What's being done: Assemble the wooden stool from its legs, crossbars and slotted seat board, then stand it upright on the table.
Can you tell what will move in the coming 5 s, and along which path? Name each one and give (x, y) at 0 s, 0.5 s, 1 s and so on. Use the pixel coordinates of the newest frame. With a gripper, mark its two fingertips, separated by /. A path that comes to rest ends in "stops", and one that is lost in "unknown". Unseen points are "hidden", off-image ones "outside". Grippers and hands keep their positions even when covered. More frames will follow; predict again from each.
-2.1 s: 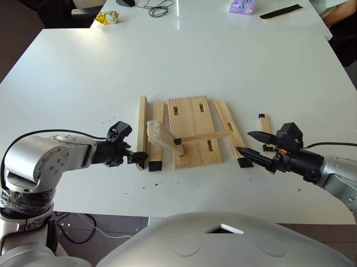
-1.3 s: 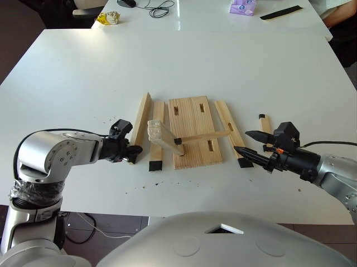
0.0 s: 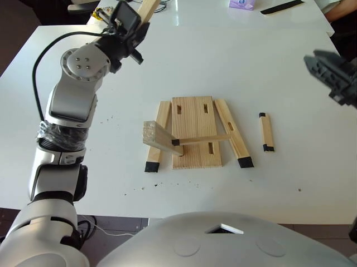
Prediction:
wooden leg with black-taped end: (146, 9) (168, 9) (191, 10) (209, 11) (209, 13) (209, 13) (211, 13) (217, 24) (233, 71) (249, 118) (248, 131)
wooden leg with clear-wrapped foot: (162, 139) (162, 139) (162, 139) (162, 139) (162, 139) (162, 139) (162, 139) (161, 138) (158, 138) (156, 137) (153, 137)
thin wooden crossbar: (201, 140) (201, 140) (201, 140) (201, 140) (201, 140) (201, 140) (201, 140) (201, 140) (199, 139) (196, 139) (194, 139)
left gripper: (138, 13)/(150, 22) (157, 15)/(170, 25) (177, 17)/(189, 28) (193, 19)/(205, 31) (193, 21)/(204, 33) (193, 21)/(203, 33) (183, 29)/(195, 44) (169, 48)/(183, 68) (163, 88)/(171, 110) (158, 127)/(159, 152) (160, 126)/(157, 152)
right gripper: (314, 52)/(305, 57) (288, 33)/(279, 37) (262, 15)/(254, 16) (237, 0)/(230, 0) (228, 0)/(222, 0) (227, 0)/(221, 0) (227, 0)/(221, 0) (227, 10)/(222, 12) (229, 63)/(225, 71) (231, 115)/(228, 130) (229, 127)/(225, 145)

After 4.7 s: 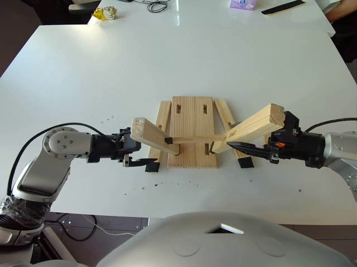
wooden leg with black-taped end: (250, 129) (247, 133) (253, 125) (250, 130) (246, 132) (243, 134) (237, 134) (233, 132) (232, 135) (234, 133) (232, 137)
wooden leg with clear-wrapped foot: (154, 137) (152, 136) (152, 136) (152, 136) (148, 136) (144, 134) (141, 130) (138, 127) (137, 127) stops
thin wooden crossbar: (195, 139) (194, 140) (194, 140) (194, 140) (190, 140) (187, 141) (183, 139) (181, 137) (178, 139) stops
left gripper: (158, 134)/(158, 160) (162, 121)/(156, 147) (161, 126)/(160, 149) (161, 125)/(159, 149) (160, 125)/(157, 148) (159, 123)/(155, 147) (157, 120)/(151, 144) (155, 117)/(148, 140) (152, 110)/(145, 134) (151, 109)/(145, 132) (152, 107)/(146, 130)
right gripper: (230, 126)/(226, 143) (228, 129)/(224, 146) (233, 122)/(229, 139) (230, 126)/(226, 143) (226, 128)/(223, 146) (222, 129)/(220, 148) (218, 130)/(214, 148) (215, 127)/(210, 144) (214, 129)/(209, 147) (216, 129)/(211, 145) (213, 131)/(209, 148)

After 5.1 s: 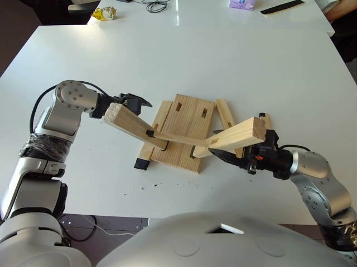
wooden leg with black-taped end: (231, 138) (238, 145) (239, 146) (243, 146) (248, 147) (251, 146) (251, 147) (245, 149) (240, 149) (238, 146) (237, 145)
wooden leg with clear-wrapped foot: (134, 127) (134, 127) (136, 135) (141, 141) (145, 148) (149, 148) (149, 148) (146, 146) (147, 142) (151, 142) (149, 140)
thin wooden crossbar: (176, 139) (176, 139) (178, 146) (184, 150) (190, 154) (194, 155) (194, 155) (190, 153) (191, 148) (194, 147) (192, 145)
slotted wooden seat board: (186, 132) (186, 132) (187, 137) (190, 140) (194, 142) (196, 143) (196, 143) (193, 142) (192, 139) (191, 137) (190, 136)
left gripper: (152, 106)/(146, 130) (156, 110)/(150, 132) (157, 112)/(155, 133) (160, 116)/(159, 137) (163, 120)/(163, 141) (155, 117)/(153, 140) (153, 132)/(144, 157) (165, 136)/(157, 160) (166, 132)/(159, 156) (168, 131)/(161, 156) (167, 95)/(168, 119)
right gripper: (213, 132)/(208, 149) (218, 137)/(214, 154) (219, 140)/(216, 158) (221, 141)/(220, 160) (224, 143)/(223, 162) (227, 143)/(226, 162) (227, 143)/(226, 162) (223, 144)/(221, 163) (220, 143)/(219, 162) (218, 140)/(216, 159) (217, 138)/(216, 158)

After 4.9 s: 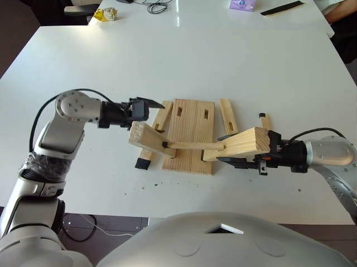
wooden leg with black-taped end: (238, 145) (235, 143) (231, 140) (229, 137) (228, 134) (226, 131) (225, 129) (223, 128) stops
wooden leg with clear-wrapped foot: (151, 140) (145, 140) (142, 139) (140, 139) (139, 138) stops
thin wooden crossbar: (193, 146) (187, 143) (184, 140) (182, 139) (180, 138) stops
slotted wooden seat board: (191, 136) (189, 135) (186, 134) (183, 133) (182, 132) (181, 131) (180, 130) stops
left gripper: (166, 108)/(165, 131) (173, 45)/(181, 72) (215, 66)/(205, 103) (197, 94)/(190, 123) (197, 104)/(191, 132) (199, 112)/(194, 140) (201, 113)/(196, 141) (204, 110)/(200, 138) (205, 107)/(203, 134) (206, 105)/(205, 132) (205, 110)/(204, 136)
right gripper: (218, 139)/(216, 158) (215, 137)/(214, 156) (212, 135)/(211, 154) (210, 133)/(210, 151) (208, 131)/(208, 149) (207, 128)/(208, 146) (206, 126)/(207, 144) (205, 125)/(206, 143) stops

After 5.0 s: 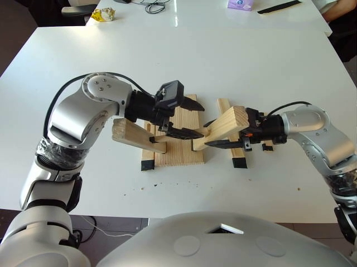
wooden leg with black-taped end: (221, 129) (221, 129) (221, 129) (222, 130) (224, 130) (225, 130) (226, 128) (227, 127) (229, 126) stops
wooden leg with clear-wrapped foot: (138, 136) (137, 136) (136, 135) (137, 134) (139, 134) (140, 134) (143, 134) (145, 133) (147, 133) stops
thin wooden crossbar: (180, 136) (178, 135) (177, 134) (178, 134) (180, 134) (181, 134) (183, 133) (185, 132) (187, 132) stops
left gripper: (205, 110)/(204, 136) (211, 91)/(211, 118) (169, 75)/(173, 100) (146, 84)/(152, 106) (152, 109)/(156, 128) (158, 133)/(160, 151) (160, 135)/(162, 152) (161, 137)/(164, 152) (163, 137)/(165, 152) stops
right gripper: (203, 126)/(204, 144) (203, 126)/(204, 144) (203, 126)/(204, 144) (204, 126)/(204, 144) (205, 127)/(206, 144) (206, 127)/(207, 145) (208, 126)/(208, 143) (209, 125)/(210, 142) (211, 124)/(211, 141) stops

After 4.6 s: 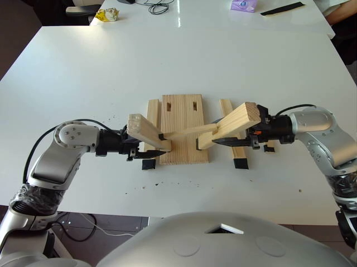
wooden leg with black-taped end: (230, 126) (231, 125) (231, 124) (230, 123) (227, 123) (227, 126) (226, 127) (225, 127) (224, 127) (221, 126) (219, 124)
wooden leg with clear-wrapped foot: (148, 133) (149, 132) (150, 131) (149, 127) (147, 124) (146, 133) (143, 134) (139, 133) (139, 133) (136, 131) (135, 130)
thin wooden crossbar: (188, 132) (188, 131) (189, 130) (188, 128) (186, 124) (185, 131) (184, 132) (180, 131) (179, 131) (176, 130) (175, 129)
wooden leg with black-taped end: (151, 133) (151, 133) (151, 133) (151, 134) (150, 134) (150, 134) (150, 134) (148, 130) (146, 128) stops
left gripper: (163, 137)/(166, 152) (165, 137)/(168, 152) (166, 136)/(169, 151) (165, 134)/(168, 148) (162, 131)/(165, 145) (160, 136)/(162, 153) (159, 134)/(158, 155) (157, 132)/(152, 159) (144, 90)/(148, 115) (182, 54)/(185, 84) (188, 70)/(188, 100)
right gripper: (211, 123)/(211, 141) (212, 122)/(212, 140) (213, 122)/(213, 139) (213, 121)/(213, 139) (211, 121)/(210, 139) (210, 123)/(209, 141) (209, 123)/(208, 142) (208, 123)/(208, 142) (208, 124)/(207, 142) (204, 122)/(204, 141) (202, 122)/(202, 139)

